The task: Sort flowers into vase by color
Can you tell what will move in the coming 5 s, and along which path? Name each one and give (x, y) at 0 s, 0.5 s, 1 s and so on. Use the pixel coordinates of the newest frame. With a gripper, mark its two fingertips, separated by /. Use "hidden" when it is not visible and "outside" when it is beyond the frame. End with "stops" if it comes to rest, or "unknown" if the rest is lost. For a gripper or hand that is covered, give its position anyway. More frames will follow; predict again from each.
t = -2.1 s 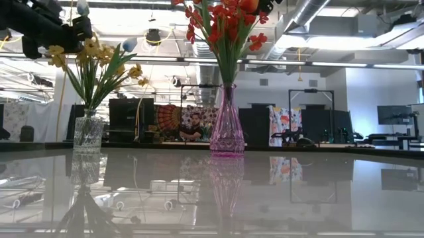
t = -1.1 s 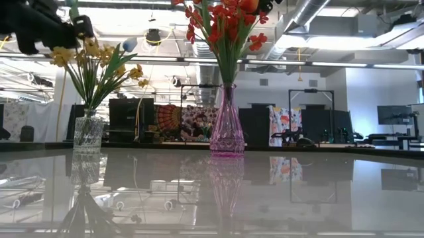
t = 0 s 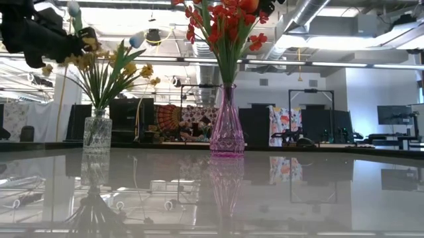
white tulip: (82, 45) (83, 52) (83, 52) (81, 48) (81, 59) (84, 62) (86, 64) (90, 63) (97, 62) (96, 60) (100, 60)
clear glass vase: (97, 132) (97, 132) (97, 132) (97, 132) (109, 132) (110, 132) (110, 132) (110, 132) (111, 132) (113, 132) (115, 132)
bunch of yellow flowers: (102, 81) (103, 81) (103, 81) (103, 81) (113, 77) (114, 77) (114, 77) (114, 77) (116, 77) (118, 77) (120, 77)
blue and white tulip: (116, 78) (116, 78) (116, 78) (116, 78) (129, 77) (129, 76) (129, 76) (129, 76) (129, 76) (131, 75) (133, 75)
robot's left gripper: (85, 55)/(85, 55) (86, 63)/(86, 63) (88, 61)/(88, 61) (87, 55)/(87, 55) (85, 67)/(85, 67) (94, 71)/(94, 71) (95, 66)/(95, 66) (98, 65)/(98, 65) (104, 61)/(104, 61) (103, 64)/(103, 64) (105, 66)/(105, 66)
robot's right gripper: (250, 7)/(245, 19) (250, 7)/(245, 18) (250, 7)/(245, 18) (247, 5)/(242, 16) (246, 4)/(242, 15) (245, 3)/(240, 14) (243, 1)/(239, 12) (242, 1)/(238, 11) outside/(237, 10) (241, 1)/(237, 11) outside/(235, 8)

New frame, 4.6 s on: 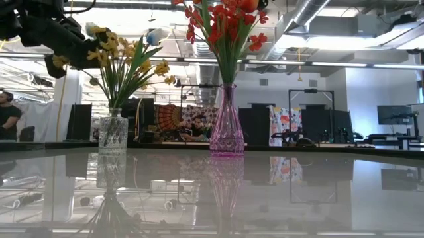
white tulip: (96, 60) (100, 61) (106, 61) (113, 50) (114, 26) hidden hidden (147, 17) (154, 23) (144, 24) (132, 24)
robot's left gripper: (104, 65)/(104, 65) (104, 64)/(104, 64) (110, 67)/(110, 67) (125, 59)/(125, 59) (117, 28)/(117, 28) outside outside (149, 24)/(149, 24) (147, 43)/(147, 43) (140, 34)/(140, 34) (131, 42)/(131, 42)
robot's right gripper: (241, 1)/(237, 11) outside/(233, 4) outside/(251, 2) outside/(251, 1) outside/(252, 0) outside outside/(248, 10) (248, 9)/(245, 19) (246, 10)/(244, 19) (246, 9)/(243, 18) (245, 6)/(242, 16)

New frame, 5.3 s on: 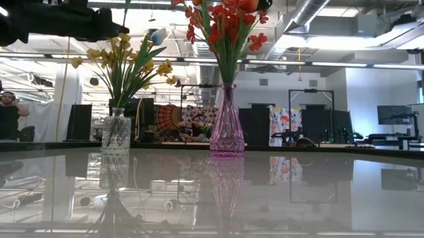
white tulip: (125, 23) (129, 28) (134, 35) (131, 41) (127, 47) (125, 54) (127, 63) (129, 63) (130, 50) (128, 39) (125, 28)
bunch of yellow flowers: (123, 78) (123, 78) (125, 79) (126, 82) (126, 85) (128, 87) (129, 83) (131, 79) (134, 76) (137, 73) (137, 69)
blue and white tulip: (134, 75) (134, 75) (134, 75) (135, 75) (135, 75) (136, 74) (136, 68) (134, 64) (133, 60) stops
robot's left gripper: (129, 30)/(129, 30) (132, 37)/(132, 37) (137, 47)/(137, 47) (130, 56)/(130, 56) (128, 67)/(128, 67) (128, 76)/(128, 76) (127, 84)/(127, 84) (129, 81)/(129, 81) (135, 65)/(135, 65) (139, 47)/(139, 47) (131, 29)/(131, 29)

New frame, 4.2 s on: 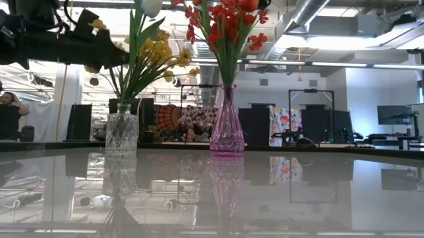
white tulip: (131, 46) (127, 35) (123, 23) (123, 18) (127, 18) (129, 16) hidden hidden hidden hidden hidden
robot's left gripper: (138, 59)/(138, 59) (137, 41)/(137, 41) (126, 18)/(126, 18) (130, 22)/(130, 22) (130, 15)/(130, 15) outside outside outside outside outside outside
robot's right gripper: (245, 2)/(240, 12) (245, 3)/(240, 13) (245, 3)/(241, 13) (245, 3)/(241, 13) (245, 3)/(241, 13) (248, 5)/(243, 15) (246, 4)/(241, 13) (245, 3)/(241, 13) outside outside outside

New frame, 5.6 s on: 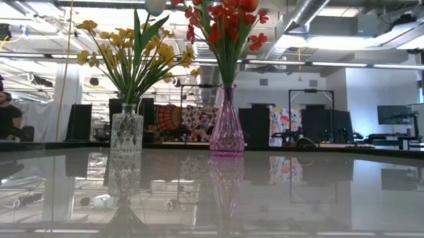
robot's right gripper: outside outside outside outside outside outside outside outside outside outside outside/(240, 5)

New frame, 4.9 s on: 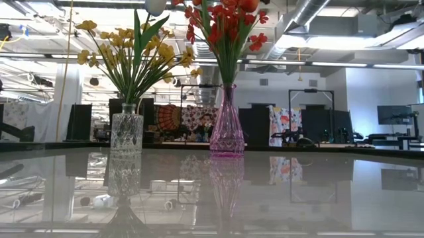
white tulip: hidden (123, 15) (132, 16) (135, 20) (136, 23) (136, 24) (138, 27) (139, 27) (139, 32) (136, 45) (134, 50)
robot's left gripper: outside outside (138, 7)/(138, 7) (142, 25)/(142, 25) (141, 27)/(141, 27) (141, 27)/(141, 27) (147, 34)/(147, 34) (146, 28)/(146, 28) (146, 37)/(146, 37) (141, 58)/(141, 58) (139, 66)/(139, 66)
robot's right gripper: outside/(239, 1) outside/(240, 10) stops

